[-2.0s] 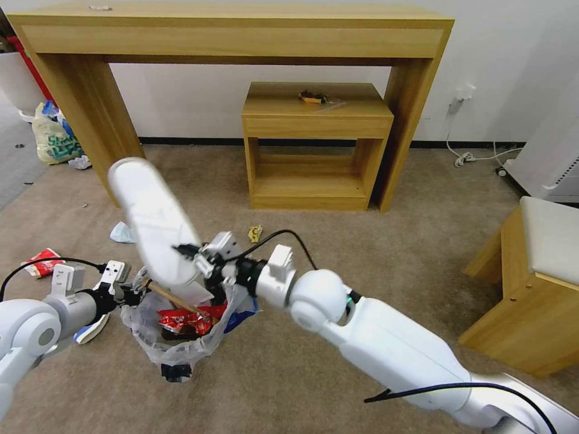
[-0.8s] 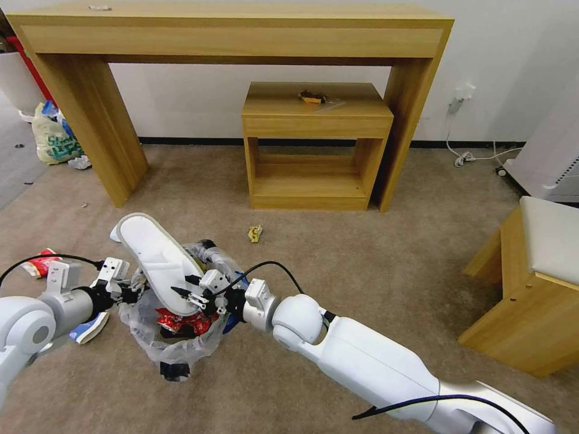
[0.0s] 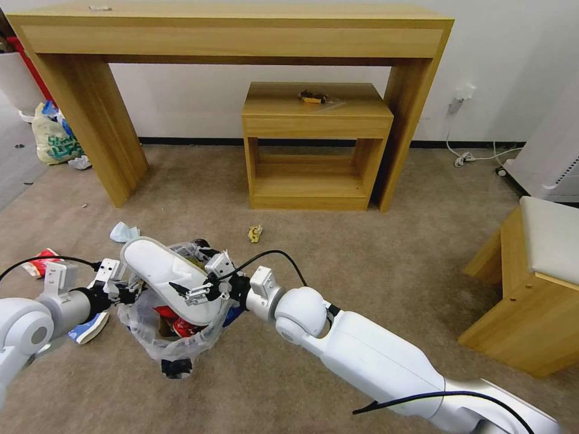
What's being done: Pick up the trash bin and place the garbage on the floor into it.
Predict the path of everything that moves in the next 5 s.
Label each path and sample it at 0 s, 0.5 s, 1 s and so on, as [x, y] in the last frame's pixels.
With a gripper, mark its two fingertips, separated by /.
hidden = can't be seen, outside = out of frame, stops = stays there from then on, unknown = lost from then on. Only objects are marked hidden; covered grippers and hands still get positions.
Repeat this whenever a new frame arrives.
plastic bottle with green label: hidden hidden hidden [240, 288] [252, 288] [288, 288] [291, 288] [292, 295] [292, 302] [291, 307] [291, 312]
blue paper cup: [89, 325] [89, 325] [89, 325] [89, 325] [97, 325] [131, 325] hidden [132, 342] [131, 345] [129, 351] [127, 357]
crumpled white plastic wrapper: hidden hidden hidden hidden hidden [42, 351] [46, 351] [42, 361] [35, 372] [30, 379] [25, 386]
robot's right gripper: [203, 251]/[173, 284] [200, 241]/[165, 270] [266, 223]/[234, 243] [336, 228]/[303, 240] [349, 231]/[315, 238] [350, 236]/[317, 243] [348, 250]/[318, 256] [346, 252]/[316, 258] [335, 257]/[305, 264] [324, 290]/[300, 303] [309, 294]/[288, 311]

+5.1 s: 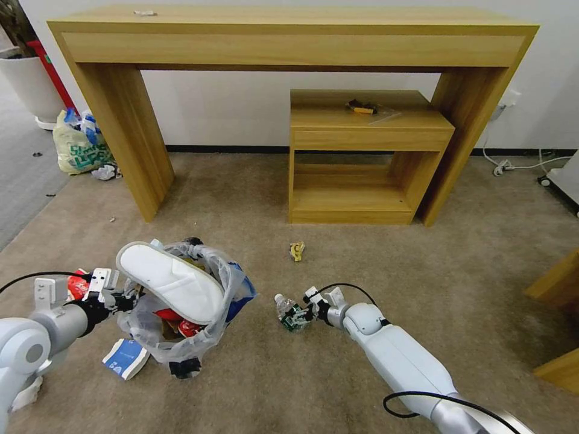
plastic bottle with green label: [290, 313] [291, 312] [291, 310] [297, 305] [299, 265] [251, 216] [217, 218] [201, 255] [192, 281] [194, 289] [203, 293]
robot's right gripper: [308, 295]/[288, 311] [304, 302]/[284, 318] [299, 308]/[287, 317] [295, 309]/[293, 310] [297, 273]/[297, 274] [258, 203]/[257, 204] [177, 252]/[177, 252] [178, 280]/[174, 285] [189, 268]/[172, 293] [191, 256]/[164, 295] [218, 227]/[186, 256]

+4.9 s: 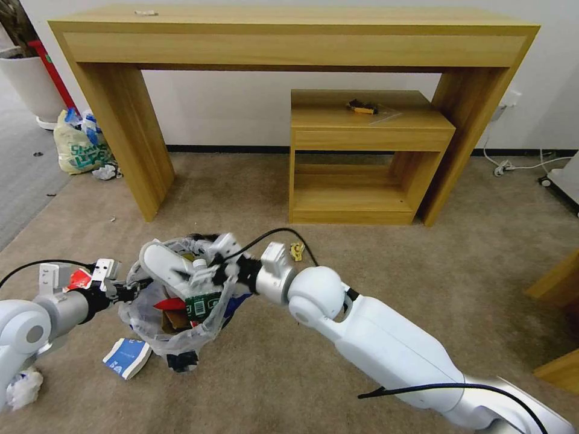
trash bin with plastic liner: [183, 300] [181, 302] [181, 302] [181, 302] [181, 303] [180, 303] [178, 302] [177, 301] [176, 301] [172, 299] [161, 303]
white slipper: [178, 278] [182, 279] [181, 279] [181, 280] [181, 280] [180, 279] [178, 279] [177, 279] [177, 278] [172, 277] [160, 279]
plastic bottle with green label: [203, 293] [204, 293] [204, 292] [204, 293] [204, 293] [201, 292] [200, 292] [199, 291] [199, 291] [194, 289] [183, 291]
blue paper cup: [127, 358] [127, 358] [127, 358] [163, 358] [199, 357] [232, 357] [264, 357] [297, 357] [322, 357] stops
crumpled white plastic wrapper: [24, 387] [24, 387] [24, 387] [62, 384] [100, 382] [137, 382] [173, 382] [209, 382] [235, 382] [240, 382] [240, 382]
robot's left gripper: [151, 282]/[152, 282] [149, 285]/[149, 285] [147, 286]/[147, 286] [148, 286]/[148, 286] [148, 286]/[148, 286] [146, 286]/[146, 286] [145, 287]/[145, 287] [143, 286]/[143, 286] [142, 285]/[142, 285] [142, 285]/[142, 285] [137, 284]/[137, 284]
robot's right gripper: [202, 239]/[171, 274] [261, 212]/[227, 231] [320, 220]/[287, 227] [331, 222]/[297, 229] [334, 226]/[300, 232] [332, 230]/[299, 236] [332, 232]/[298, 238] [329, 233]/[296, 240] [328, 236]/[294, 243] [329, 242]/[296, 250] [345, 285]/[314, 290]

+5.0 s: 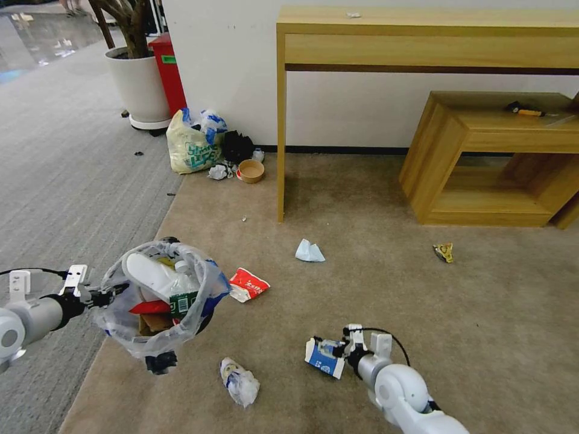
blue paper cup: [327, 357] [327, 357] [326, 357] [324, 356] [318, 354] [314, 349] [318, 317] [297, 245] [214, 254] [164, 272] [172, 296]
robot's left gripper: [137, 284]/[137, 284] [128, 286]/[128, 286] [121, 290]/[121, 290] [119, 291]/[119, 291] [122, 289]/[123, 289] [125, 288]/[125, 288] [127, 287]/[127, 287] [131, 286]/[131, 286] [134, 286]/[134, 286] [131, 286]/[131, 286] [130, 284]/[130, 284]
robot's right gripper: [345, 285]/[314, 290] [346, 334]/[317, 333] [345, 358]/[316, 354] [347, 366]/[318, 360] [335, 362]/[318, 357] [324, 357]/[323, 357] [323, 351]/[323, 351] [324, 320]/[324, 320] [295, 234]/[295, 234] [216, 211]/[216, 211] [183, 256]/[171, 261]

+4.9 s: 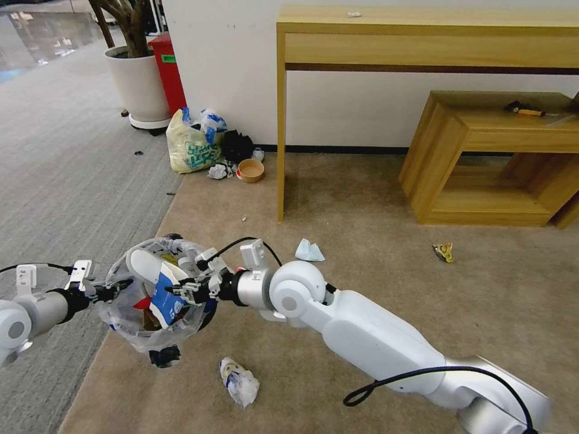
white slipper: [163, 275] [162, 277] [151, 278] [152, 275] [154, 274] [157, 272] [158, 273] [160, 274] stops
crumpled white plastic wrapper: [240, 382] [240, 382] [240, 382] [240, 382] [240, 382] [240, 382] [240, 382] [241, 382] [253, 354] [266, 326] [272, 263]
robot's right gripper: [183, 250]/[175, 254] [187, 279]/[160, 296] [197, 258]/[161, 277] [244, 243]/[212, 256] [265, 308]/[238, 321] [253, 336]/[227, 351] [261, 357]/[234, 372] [254, 369]/[235, 379] [244, 379]/[240, 381] [251, 343]/[251, 343] [284, 272]/[283, 272]

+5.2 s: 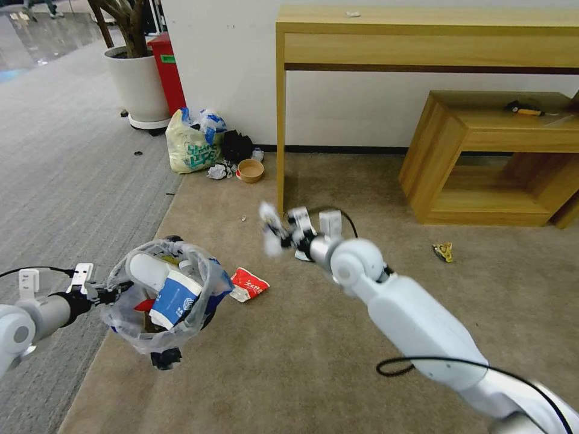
crumpled white plastic wrapper: [272, 229] [177, 207] [150, 281] [162, 294] [161, 304] [159, 305] [156, 305] stops
robot's right gripper: [274, 229]/[274, 229] [175, 210]/[174, 210] [151, 272]/[151, 272] [168, 282]/[158, 289] [185, 271]/[156, 290] [189, 237]/[151, 257] [263, 223]/[229, 232] [319, 225]/[287, 230] [320, 222]/[288, 225] [317, 224]/[285, 228] [315, 232]/[284, 235]

